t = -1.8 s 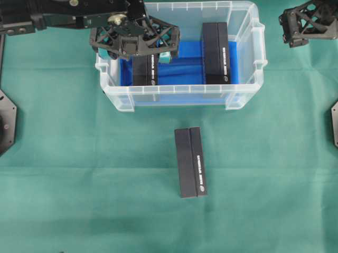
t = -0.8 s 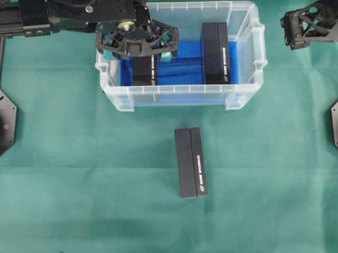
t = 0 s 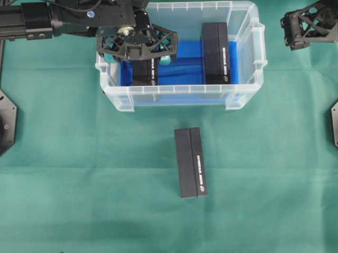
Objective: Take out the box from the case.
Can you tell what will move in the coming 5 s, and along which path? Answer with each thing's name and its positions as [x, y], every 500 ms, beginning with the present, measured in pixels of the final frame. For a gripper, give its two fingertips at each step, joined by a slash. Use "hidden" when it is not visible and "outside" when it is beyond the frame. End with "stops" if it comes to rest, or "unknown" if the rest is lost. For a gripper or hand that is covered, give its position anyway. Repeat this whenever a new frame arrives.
black box: [145, 55] [145, 55] [145, 55] [142, 50] [138, 45] [136, 41] [135, 41] [133, 45] [131, 69] [129, 106] [128, 144]
robot's left gripper: [129, 55]/[164, 57] [138, 56]/[160, 57] [136, 56]/[158, 57] [138, 49]/[161, 50] [127, 27]/[154, 27] [120, 19]/[148, 18] [120, 19]/[148, 18] [118, 21]/[146, 20] [119, 43]/[147, 43] [114, 94]/[143, 95] [109, 143]/[138, 143]
robot's right gripper: [285, 31]/[325, 28] [285, 31]/[325, 28] [283, 30]/[323, 28] [282, 29]/[321, 27] [279, 28]/[318, 26] [279, 28]/[318, 25] [279, 28]/[318, 25] [279, 28]/[318, 26] [277, 27]/[315, 25] stops

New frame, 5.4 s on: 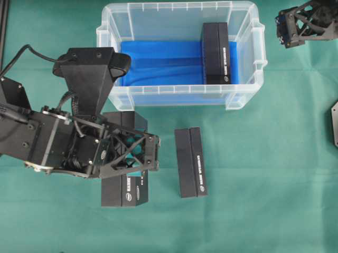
black box: [125, 159] [125, 161] [129, 165] [131, 166] stops
robot's left gripper: [107, 152]/[136, 153] [109, 153]/[138, 155] [117, 159]/[141, 161] [119, 161]/[142, 163] [114, 160]/[151, 164] [114, 161]/[151, 165] [117, 158]/[157, 161] [100, 145]/[147, 147] [80, 142]/[127, 146] [35, 137]/[80, 143] [23, 122]/[67, 125]

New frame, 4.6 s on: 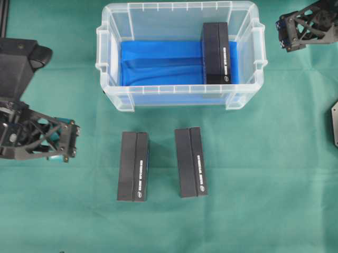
robot's left gripper: [29, 135]/[74, 140] [20, 113]/[65, 116] [14, 61]/[58, 62] [6, 31]/[49, 32] [7, 30]/[50, 30] [7, 31]/[50, 31] [7, 32]/[51, 31] [10, 32]/[53, 31] [12, 31]/[55, 31] stops
robot's right gripper: [279, 32]/[317, 27] [279, 32]/[317, 27] [282, 33]/[321, 30] [285, 34]/[325, 32] [285, 34]/[325, 32] [285, 34]/[324, 32] [264, 31]/[304, 29] [226, 33]/[266, 31] [203, 37]/[243, 35] [200, 36]/[239, 35] [198, 37]/[237, 35]

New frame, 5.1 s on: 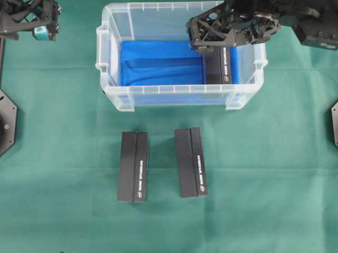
black box: [217, 54] [217, 54] [217, 54] [217, 54] [217, 54] [217, 54] [217, 54] [217, 54] [218, 53] [220, 51] [225, 47]
robot's right gripper: [198, 37]/[237, 36] [198, 38]/[237, 37] [198, 40]/[237, 39] [200, 45]/[238, 44] [201, 43]/[238, 43] [198, 44]/[234, 44] [198, 48]/[233, 48] [198, 48]/[232, 48] [204, 46]/[230, 46] [207, 44]/[233, 44] [214, 28]/[242, 29]

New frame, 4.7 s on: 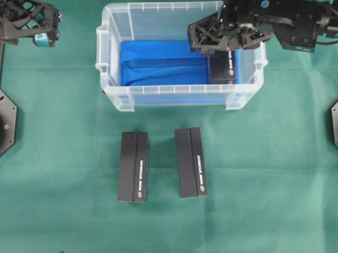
black box: [221, 51] [227, 44] [232, 38] [237, 33] [240, 32] [240, 31] [241, 31] [241, 35] [239, 64] [243, 108] [246, 136]
robot's left gripper: [13, 36]/[55, 38] [16, 34]/[58, 36] [16, 33]/[58, 35] stops
robot's right gripper: [208, 40]/[234, 41] [216, 20]/[246, 22] [217, 6]/[249, 8] [224, 4]/[258, 6] [226, 3]/[260, 5] [226, 3]/[260, 4] [226, 2]/[260, 3] [225, 5]/[259, 6] [224, 42]/[259, 41] [229, 88]/[265, 88] [234, 135]/[270, 134]

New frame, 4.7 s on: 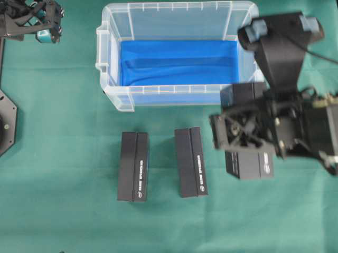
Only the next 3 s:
black box: [247, 131] [245, 141] [243, 150] [242, 160] stops
robot's right gripper: [232, 114]/[268, 113] [233, 139]/[270, 138] [234, 141]/[267, 139] [229, 148]/[258, 146] [231, 149]/[258, 147] [230, 150]/[257, 148] [225, 151]/[263, 149]

